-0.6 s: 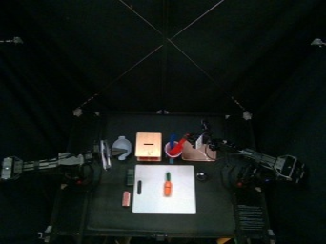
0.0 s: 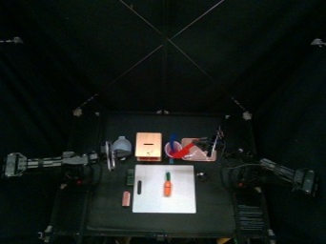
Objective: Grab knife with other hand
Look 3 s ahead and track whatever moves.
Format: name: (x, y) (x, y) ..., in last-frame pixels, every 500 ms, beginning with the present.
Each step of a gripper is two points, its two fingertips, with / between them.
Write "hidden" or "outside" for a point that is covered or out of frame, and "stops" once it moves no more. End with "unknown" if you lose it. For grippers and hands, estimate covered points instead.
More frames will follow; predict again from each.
red plastic knife: (184, 150) (176, 158) (170, 165) (167, 167) (167, 168) (167, 170) (165, 171)
robot's left gripper: (131, 155)/(131, 155) (138, 159)/(138, 162) (147, 162)/(147, 174) (161, 166)/(162, 177) (163, 169)/(163, 178) (162, 173)/(162, 176) (155, 171)/(155, 174)
robot's right gripper: (193, 145)/(194, 143) (181, 161)/(181, 159) (174, 161)/(174, 159) (172, 163)/(172, 160) (172, 163)/(172, 160) (173, 166)/(173, 163) (177, 171)/(178, 169)

